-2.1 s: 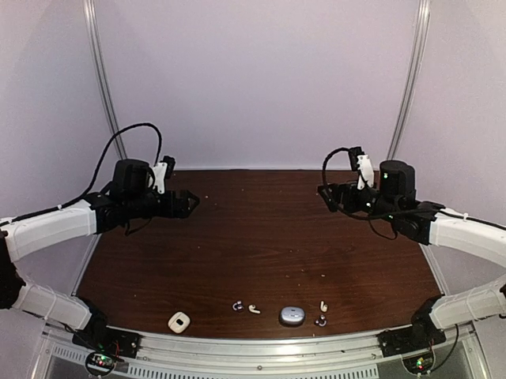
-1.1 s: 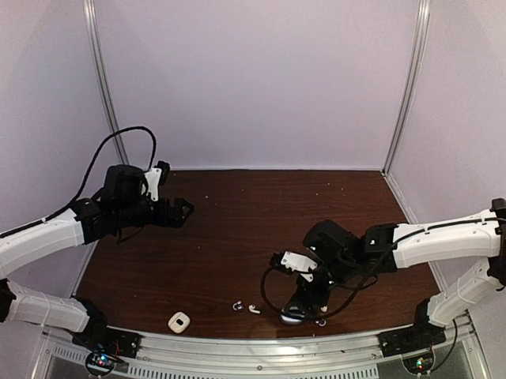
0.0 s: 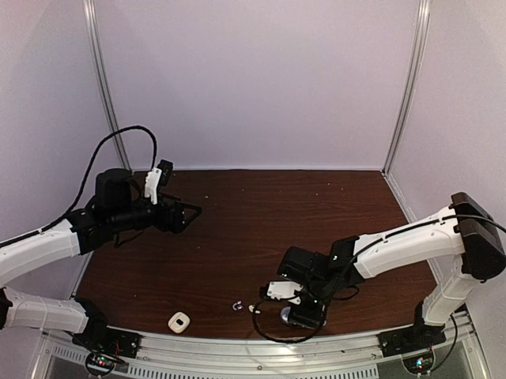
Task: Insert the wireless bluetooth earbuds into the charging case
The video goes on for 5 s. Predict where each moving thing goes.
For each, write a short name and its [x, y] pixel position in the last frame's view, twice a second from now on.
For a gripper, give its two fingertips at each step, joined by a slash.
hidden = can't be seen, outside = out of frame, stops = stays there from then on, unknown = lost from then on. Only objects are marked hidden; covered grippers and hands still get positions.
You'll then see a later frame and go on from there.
lavender charging case: [292, 316] [289, 292] [283, 222] [287, 220] [288, 224] [289, 225] [289, 226] [287, 235] [282, 251] [280, 264] [283, 269]
robot's left gripper: [181, 201]/[201, 210] [178, 199]/[199, 206] [196, 203]/[213, 208] [249, 209]/[263, 216] [274, 221]/[285, 227] [283, 221]/[291, 225] [285, 222]/[290, 225] [282, 222]/[286, 228] [276, 244]/[276, 252] [280, 259]/[279, 268] [283, 264]/[282, 272]
robot's right gripper: [292, 327]/[296, 307] [288, 314]/[293, 299] [278, 235]/[290, 225] [282, 230]/[295, 218] [282, 234]/[296, 220] [283, 234]/[296, 220] [282, 237]/[301, 218] [304, 255]/[322, 220] [304, 283]/[312, 247] [289, 286]/[293, 263] [285, 286]/[286, 273]

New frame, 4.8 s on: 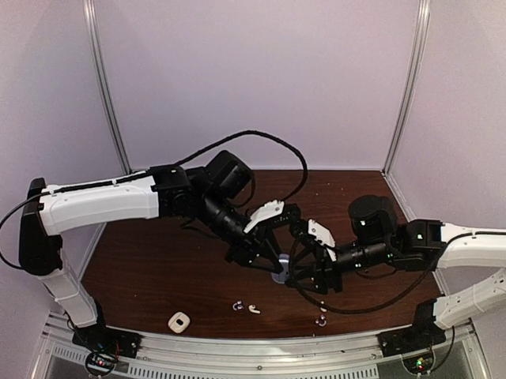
lavender charging case: [282, 268] [285, 270] [287, 271] [289, 270] [290, 266] [292, 264] [290, 262] [294, 246] [294, 240] stops
robot's left gripper: [282, 263]/[281, 271] [285, 265]/[283, 273] [287, 265]/[285, 274] [288, 265]/[286, 274] [292, 260]/[290, 269] [292, 257]/[290, 266] [289, 256]/[287, 265] [276, 236]/[276, 258] [283, 220]/[284, 245] [273, 216]/[276, 232] [280, 221]/[279, 244]
robot's right gripper: [286, 284]/[288, 268] [284, 286]/[285, 276] [286, 288]/[286, 278] [286, 288]/[287, 277] [290, 283]/[291, 270] [292, 277]/[293, 266] [290, 272]/[291, 263] [293, 255]/[294, 246] [292, 251]/[293, 242] stops

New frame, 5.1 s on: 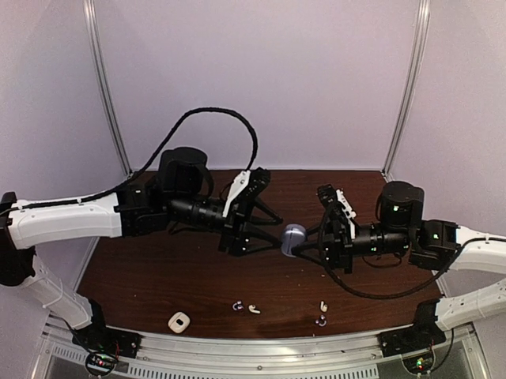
lavender charging case: [294, 240] [295, 237] [298, 233] [307, 214] [311, 217] [311, 220] stops
robot's left gripper: [282, 223]/[281, 245] [287, 226]/[288, 242] [273, 215]/[276, 231] [255, 206]/[260, 219] [267, 199]/[270, 209] [278, 210]/[280, 214] [296, 220]/[298, 222] [303, 235]/[305, 236] [304, 237]/[307, 236] stops
robot's right gripper: [293, 250]/[293, 242] [292, 250]/[292, 241] [297, 247]/[298, 238] [316, 209]/[323, 200] [312, 219]/[318, 210] [314, 222]/[319, 215] [311, 226]/[314, 219] [310, 226]/[313, 220] [310, 228]/[313, 222] [310, 228]/[314, 222] [310, 236]/[319, 221]

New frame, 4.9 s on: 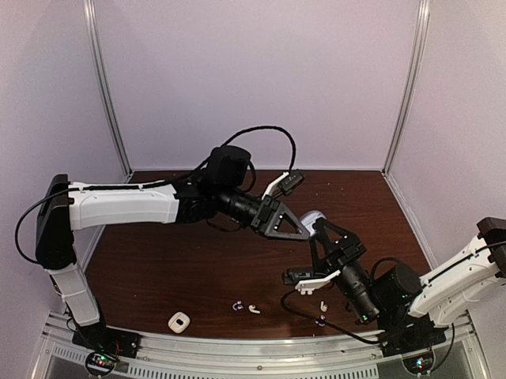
lavender charging case: [313, 223] [295, 209] [280, 206] [280, 222] [293, 233] [300, 238] [303, 240] [304, 241] [304, 239] [312, 231] [312, 231]
robot's left gripper: [306, 238]/[308, 237] [290, 224]/[291, 224] [275, 216]/[276, 219] [275, 231]/[273, 237] [287, 242]/[286, 249] [294, 246]/[293, 254] [297, 248]/[295, 255] [297, 248]/[295, 256] [298, 244]/[296, 256] [293, 219]/[294, 238] [300, 216]/[302, 235]
robot's right gripper: [310, 234]/[318, 221] [314, 236]/[332, 211] [311, 209]/[339, 174] [311, 231]/[314, 208] [309, 244]/[307, 226] [306, 252]/[305, 238] [305, 250]/[304, 241] [303, 252]/[302, 241] [303, 249]/[302, 241] [310, 240]/[311, 232] [310, 240]/[310, 232]

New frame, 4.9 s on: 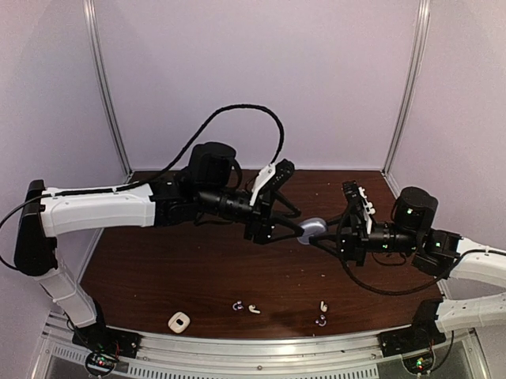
lavender charging case: [312, 231] [312, 230] [318, 226] [346, 198] [359, 186] [364, 183] [367, 182] [368, 182] [366, 184] [365, 185] [364, 188]
purple clip earbud: [321, 321] [321, 321] [321, 321] [321, 321] [321, 321] hidden hidden [261, 299] [251, 294] stops
robot's left gripper: [300, 215]/[302, 234] [303, 219]/[305, 230] [289, 201]/[293, 213] [274, 227]/[282, 244] [331, 292]/[333, 312] [339, 307]/[341, 323] [327, 315]/[327, 325] [271, 290]/[272, 300] [252, 261]/[257, 277] [237, 281]/[244, 292] [248, 282]/[253, 289]
robot's right gripper: [310, 240]/[310, 232] [310, 239]/[311, 231] [315, 241]/[315, 233] [343, 206]/[346, 200] [357, 193]/[361, 189] [362, 188]/[366, 186] [362, 188]/[366, 186] [362, 188]/[367, 186] [361, 191]/[365, 188] stops

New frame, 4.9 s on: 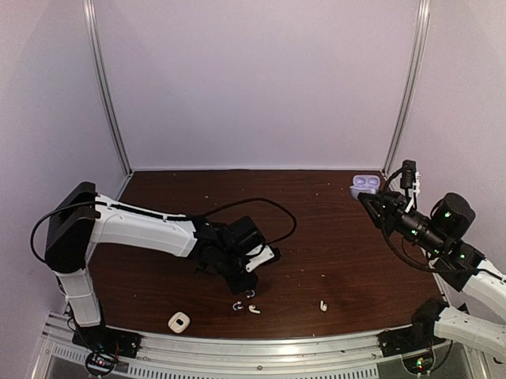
lavender charging case: [364, 187] [360, 194] [356, 201] [337, 203] [318, 204] [317, 202] [317, 200] [317, 200] [317, 201] [316, 202] [315, 204]
purple clip earbud: [250, 293] [246, 274] [243, 254] [262, 216] [286, 183] [298, 188] [309, 195] [311, 197] [312, 200] [309, 200] [310, 203]
robot's left gripper: [248, 281]/[253, 289] [243, 288]/[245, 292] [239, 258]/[241, 261] [242, 190]/[245, 192] [284, 181]/[287, 183] [301, 193]/[304, 195] [306, 194]/[309, 196] [305, 194]/[310, 198] [305, 195]/[311, 199] [301, 195]/[308, 200] [302, 199]/[311, 204]
robot's right gripper: [360, 194]/[364, 192] [359, 197]/[363, 194] [352, 212]/[354, 207] [323, 215]/[328, 207] [311, 215]/[317, 206] [306, 213]/[313, 205] [308, 211]/[316, 203] [309, 210]/[317, 203] [308, 211]/[315, 204] [307, 214]/[315, 206] [305, 216]/[313, 209]

